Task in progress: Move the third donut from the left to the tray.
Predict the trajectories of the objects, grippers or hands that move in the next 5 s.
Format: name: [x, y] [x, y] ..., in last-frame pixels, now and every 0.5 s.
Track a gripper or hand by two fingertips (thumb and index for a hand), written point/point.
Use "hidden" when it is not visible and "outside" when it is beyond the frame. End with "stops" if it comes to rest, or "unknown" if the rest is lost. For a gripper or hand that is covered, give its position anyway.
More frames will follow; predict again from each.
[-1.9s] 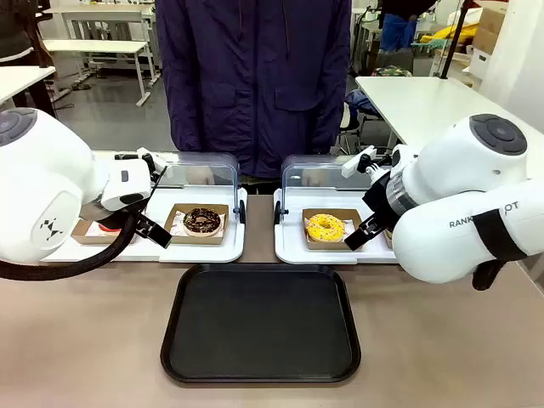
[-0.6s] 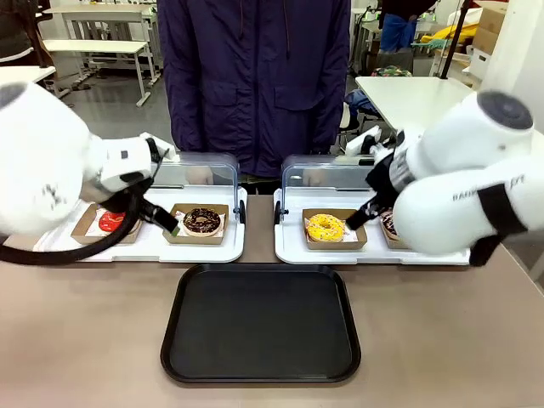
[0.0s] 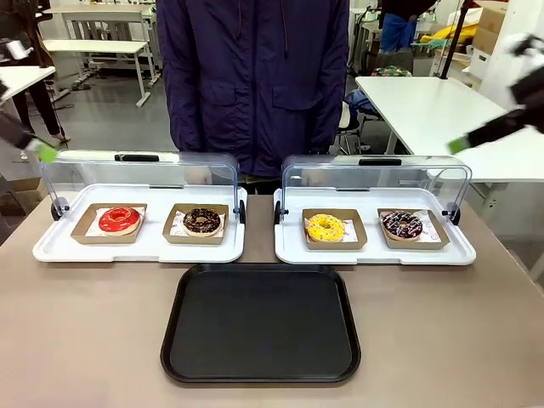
robot's left gripper: [64, 164]/[60, 156] outside outside outside stops
robot's right gripper: [472, 140]/[447, 148] outside outside outside stops

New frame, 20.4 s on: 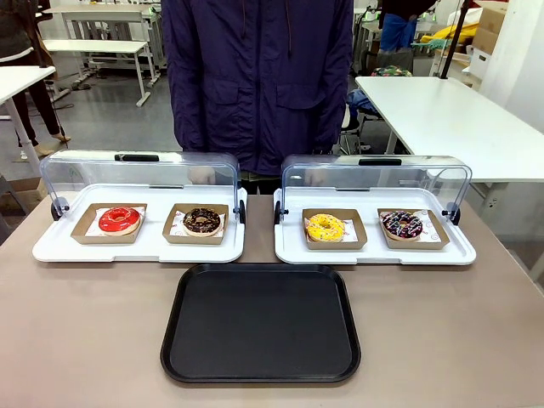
hand on the right: [307, 186]/[313, 194] [307, 186]/[313, 194] [307, 186]/[313, 194] [307, 186]/[313, 194] [307, 186]/[313, 194] [307, 186]/[313, 194] [307, 186]/[313, 194] [308, 186]/[314, 194] [308, 186]/[314, 194] [308, 179]/[312, 188] [327, 131]/[329, 151]

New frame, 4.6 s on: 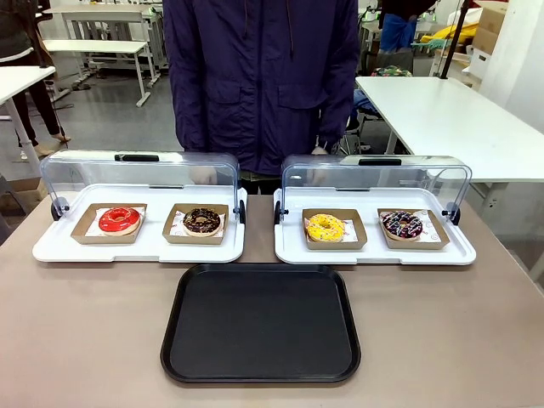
hand on the left: [214, 184]/[207, 192] [212, 184]/[206, 192] [207, 184]/[200, 192] [188, 184]/[182, 192] [170, 184]/[164, 192] [188, 184]/[181, 192] [205, 184]/[198, 192] [215, 184]/[209, 192] stops
hand on the right: [308, 177]/[311, 186] [332, 120]/[333, 142] [323, 139]/[328, 162] [320, 142]/[328, 162] [318, 145]/[327, 161] [320, 145]/[327, 162] stops
robot's right gripper: outside outside outside outside outside outside outside [489, 88]/[502, 101] [512, 91]/[524, 104] [409, 162]/[412, 184] [371, 186]/[371, 214]

